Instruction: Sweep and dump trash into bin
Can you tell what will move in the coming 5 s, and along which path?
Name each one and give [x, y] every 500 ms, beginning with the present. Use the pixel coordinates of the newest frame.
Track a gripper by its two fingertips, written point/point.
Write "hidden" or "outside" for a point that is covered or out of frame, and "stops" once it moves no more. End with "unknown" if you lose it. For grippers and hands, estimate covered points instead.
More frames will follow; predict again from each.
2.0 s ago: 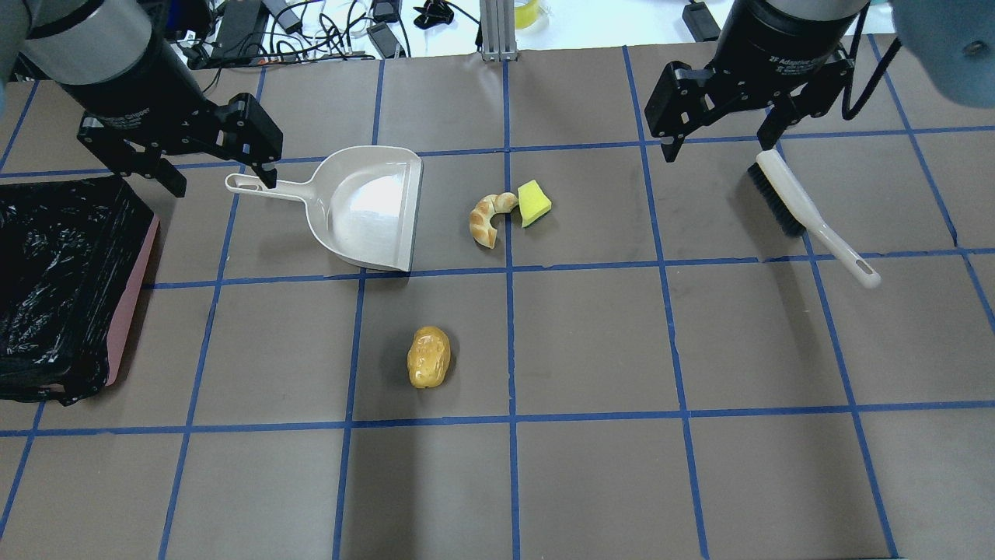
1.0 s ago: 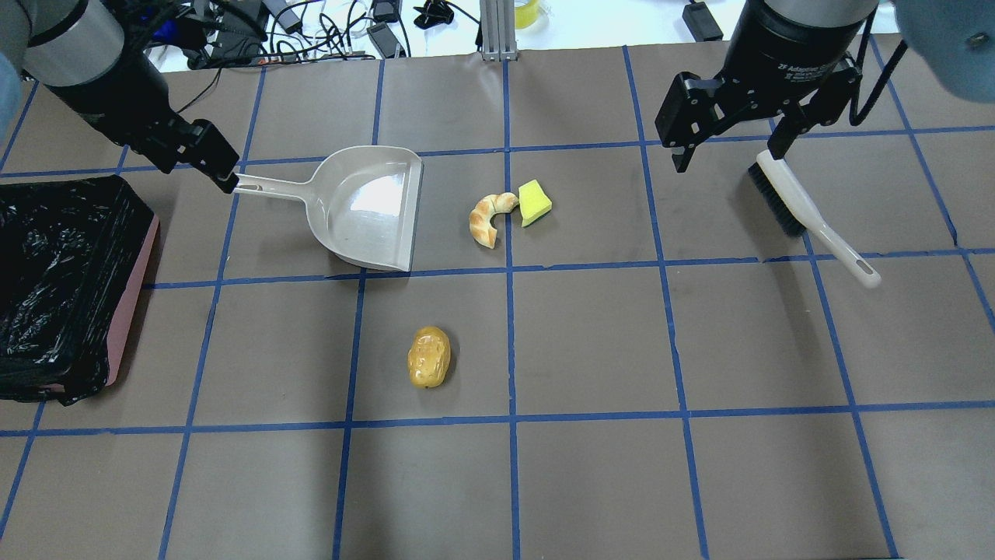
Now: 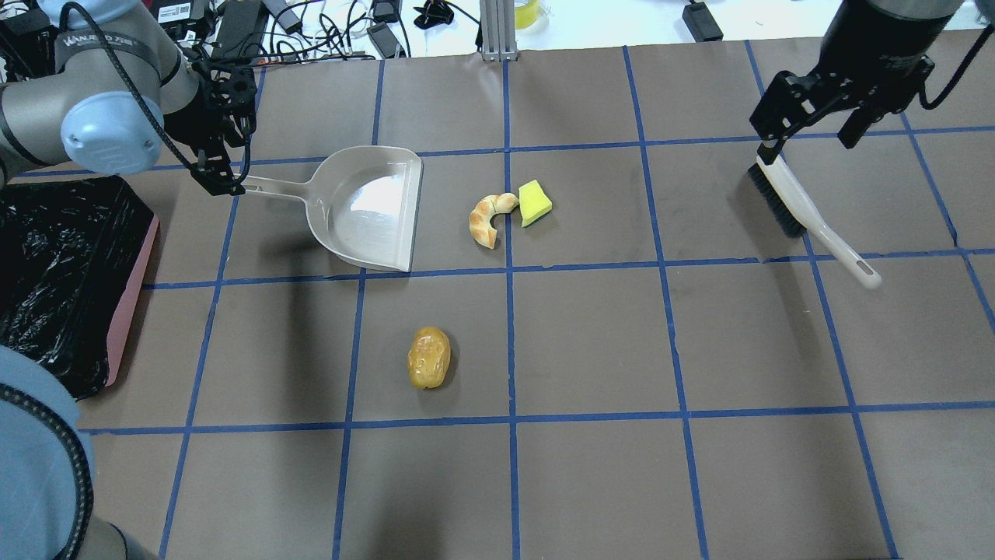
white hand brush with black bristles: [805, 212] [805, 212] [805, 212] [805, 212] [807, 206] [807, 190] [770, 182] [714, 190] [592, 216] [487, 216] [402, 210]
robot's left gripper: [240, 151]/[241, 194] [259, 159]/[251, 201] [263, 171]/[258, 210] [267, 178]/[263, 211] [266, 186]/[264, 202] [266, 189]/[264, 205] [267, 194]/[264, 210] stops
robot's right gripper: [763, 158]/[839, 144] [828, 202]/[884, 180] [817, 246]/[857, 222] [826, 267]/[861, 245] [838, 260]/[852, 251] [844, 239]/[860, 233] [789, 233]/[807, 229] [687, 251]/[706, 249] [592, 274]/[610, 275] [487, 273]/[503, 275] [377, 265]/[393, 269]

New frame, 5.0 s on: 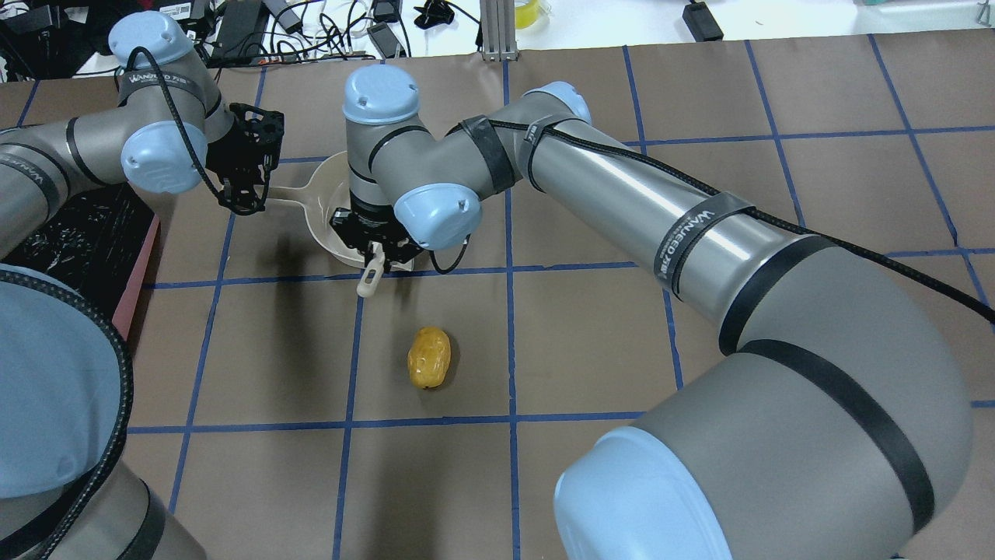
beige dustpan: [348, 207] [345, 210] [332, 243] [310, 292] [305, 306] [299, 307] [292, 305] [265, 283] [223, 245] [181, 210] [121, 237]
white hand brush with black bristles: [396, 210] [398, 209] [447, 288] [438, 432] [402, 425] [382, 395] [366, 363] [399, 318] [469, 265] [541, 214] [626, 206]
small croissant: hidden [340, 204] [332, 237] [304, 284] [302, 297] hidden hidden hidden hidden [179, 222] hidden
yellow sponge piece: hidden hidden [357, 229] [334, 278] [334, 294] hidden hidden hidden hidden [182, 191] hidden
yellow-brown potato: [429, 356] [429, 356] [429, 356] [429, 356] [401, 342] [374, 318] [349, 293] [309, 257] [259, 215] [211, 174] hidden
robot's left gripper: [264, 197]/[261, 213] [261, 195]/[258, 211] [246, 228]/[243, 244] [214, 290]/[210, 308] [212, 313]/[209, 332] [210, 313]/[207, 332] [195, 314]/[193, 333] [202, 311]/[201, 329] [178, 297]/[180, 315] [79, 267]/[82, 284] outside
robot's right gripper: [372, 264]/[387, 269] [372, 264]/[389, 268] [423, 342]/[440, 350] [398, 488]/[415, 498] [370, 482]/[388, 488] [344, 446]/[362, 446] [341, 423]/[359, 423] [383, 384]/[403, 383] [444, 322]/[464, 321] [548, 272]/[568, 271] [705, 243]/[725, 243]

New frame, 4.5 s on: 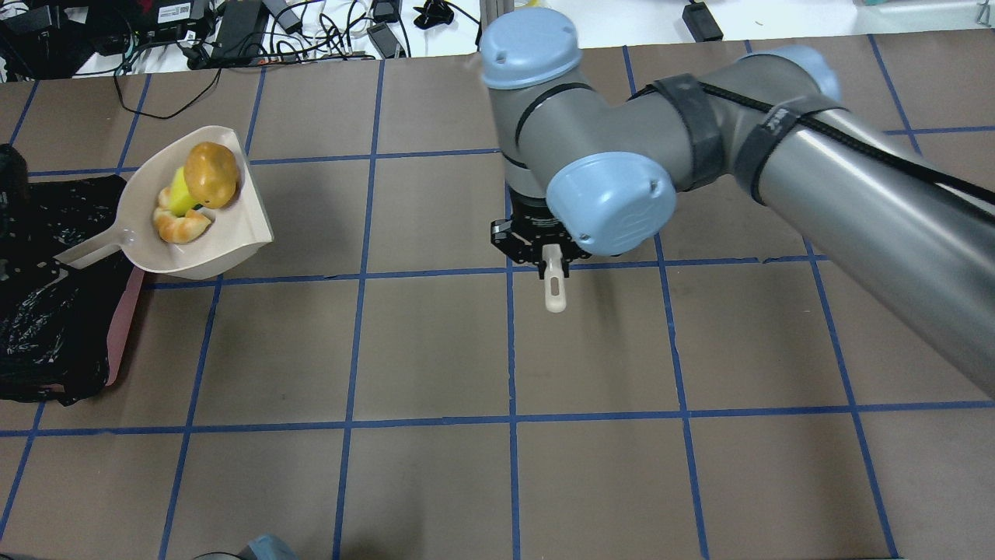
beige dustpan: [183, 208] [124, 235] [64, 262] [5, 289] hidden hidden hidden [28, 204] [109, 183] [216, 168] [321, 162]
white hand brush with black bristles: [536, 215] [622, 206] [708, 197] [794, 189] [800, 192] [799, 196] stops
small croissant: [179, 222] hidden hidden hidden hidden hidden [62, 265] hidden hidden hidden hidden
yellow sponge piece: [182, 191] hidden hidden hidden hidden hidden [22, 293] stops
yellow-brown potato: [211, 174] hidden hidden hidden hidden [65, 270] stops
robot's left gripper: [85, 267]/[88, 284] outside outside outside outside outside outside outside outside [119, 177]/[118, 195] [226, 181]/[228, 197]
robot's right gripper: [542, 274]/[562, 273] [697, 244]/[717, 244] [803, 230]/[821, 228] [814, 235]/[832, 233] [812, 242]/[830, 239] [811, 244]/[828, 242] [805, 243]/[835, 239] [804, 223]/[862, 215] [825, 171]/[895, 159] [803, 129]/[878, 116] [783, 121]/[867, 112]

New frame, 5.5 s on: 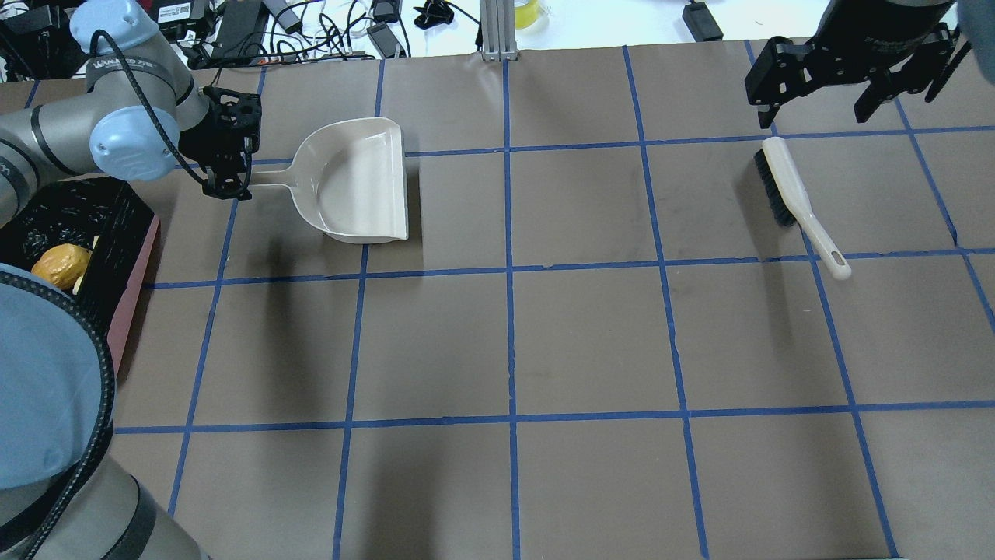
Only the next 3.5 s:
beige dustpan: [337, 180] [340, 196] [343, 205] stops
robot's left gripper: [249, 185]/[248, 201] [255, 191]/[251, 207] [257, 199]/[254, 215] [257, 187]/[252, 219] [273, 161]/[275, 194] [283, 142]/[302, 174] [251, 142]/[297, 164] [230, 168]/[299, 173]
robot's right gripper: [764, 122]/[852, 117] [711, 135]/[799, 134] stops

